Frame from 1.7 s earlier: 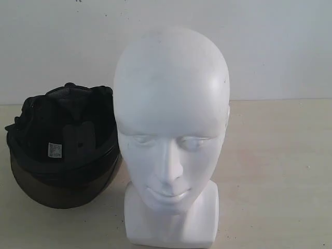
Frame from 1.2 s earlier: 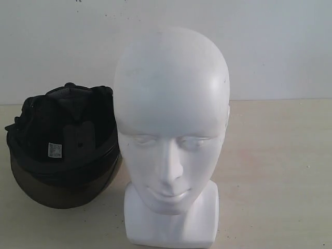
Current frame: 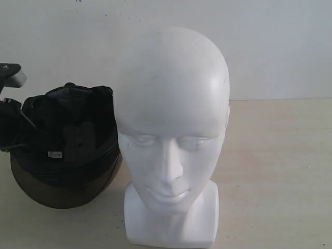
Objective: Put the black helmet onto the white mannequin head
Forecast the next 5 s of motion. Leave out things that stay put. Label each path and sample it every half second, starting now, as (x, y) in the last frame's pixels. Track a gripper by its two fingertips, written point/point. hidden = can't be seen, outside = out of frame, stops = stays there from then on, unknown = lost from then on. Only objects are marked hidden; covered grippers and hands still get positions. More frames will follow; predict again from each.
black helmet with tinted visor: (64, 146) (61, 147) (58, 149) (60, 148) (59, 148) (59, 148) (59, 148) (59, 148) (56, 147) (53, 145) (54, 142)
robot's left gripper: (11, 136)/(36, 139) outside/(14, 150) outside/(10, 137) outside outside (22, 104)/(44, 118) (64, 119)/(83, 139) (70, 127)/(90, 144) (60, 140)/(76, 160) (54, 138)/(68, 161) (60, 145)/(73, 168)

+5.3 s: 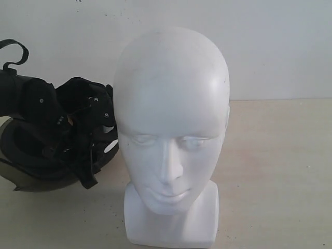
black helmet with tinted visor: (54, 137) (51, 146) (35, 135) (16, 99) (0, 65) hidden hidden (220, 13) (222, 23) (217, 20) (212, 27)
robot's left gripper: (64, 155)/(71, 167) (63, 148)/(72, 155) (42, 122)/(54, 125) outside/(6, 76) outside outside outside outside outside outside outside

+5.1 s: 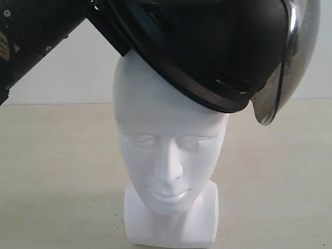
black helmet with tinted visor: (212, 29) (210, 33) (208, 37) (206, 41) (203, 45) (203, 44) (204, 44) (202, 55) (196, 70) (185, 75) (182, 76)
robot's left gripper: outside outside outside outside outside outside outside (107, 12)/outside (101, 12)/outside (85, 30)/outside (77, 44)/(63, 14)

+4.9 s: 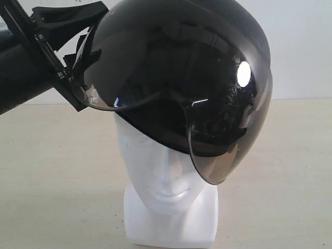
black helmet with tinted visor: (178, 78) (193, 68) (193, 68) (193, 68) (193, 68) (193, 68) (192, 68) (190, 68) (189, 67) (188, 68) (186, 68)
robot's left gripper: (80, 39)/(65, 8) (74, 85)/(74, 83) (35, 76)/(35, 74) (10, 63)/(10, 61) outside outside outside (60, 6)/(60, 5) (66, 40)/(67, 39) (64, 46)/(65, 44) (61, 66)/(61, 65)
robot's right gripper: outside outside outside outside outside outside (287, 110)/(288, 110) (270, 69)/(270, 69) (266, 48)/(266, 48) (260, 42)/(260, 43) (258, 38)/(258, 38)

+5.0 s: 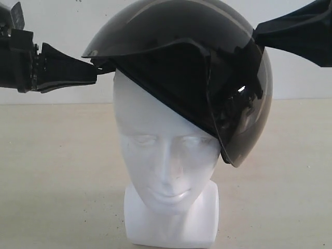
black helmet with tinted visor: (186, 68) (186, 68) (186, 68) (187, 68) (171, 58) (165, 56) (167, 56) stops
robot's left gripper: (61, 66)/(61, 65) (12, 7)/(13, 5) outside outside outside (75, 8)/(75, 7) (75, 9)/(75, 7) (68, 13)/(68, 11) outside outside (84, 15)/(85, 13)
robot's right gripper: (258, 38)/(258, 38) (295, 49)/(295, 49) (269, 129)/(269, 129) (233, 135)/(233, 136) (236, 118)/(236, 118) (240, 103)/(240, 103) (247, 107)/(247, 107) (282, 95)/(283, 96) outside (241, 8)/(241, 8) (214, 5)/(214, 6)

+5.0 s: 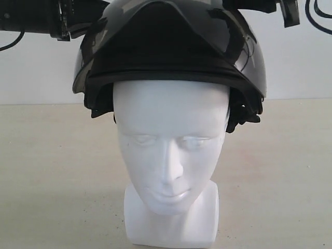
black helmet with tinted visor: (170, 57) (171, 58) (172, 59) (173, 60) (173, 74) (174, 89) (174, 103) (173, 103) (171, 106) (171, 108) (173, 108)
robot's left gripper: (84, 15)/(85, 13) (80, 12)/(80, 10) (74, 15)/(74, 14) (70, 23)/(70, 22) (71, 35)/(71, 34) (72, 38)/(73, 36) (81, 72)/(81, 70) (68, 65)/(68, 64) outside (44, 23)/(44, 22) (70, 38)/(71, 36)
robot's right gripper: (214, 5)/(214, 6) outside (209, 1)/(209, 1) (206, 11)/(206, 11) (190, 45)/(190, 46) (187, 69)/(188, 69) (201, 147)/(201, 147) (264, 84)/(265, 84) (290, 115)/(290, 115) (273, 114)/(273, 114) (275, 115)/(275, 115)

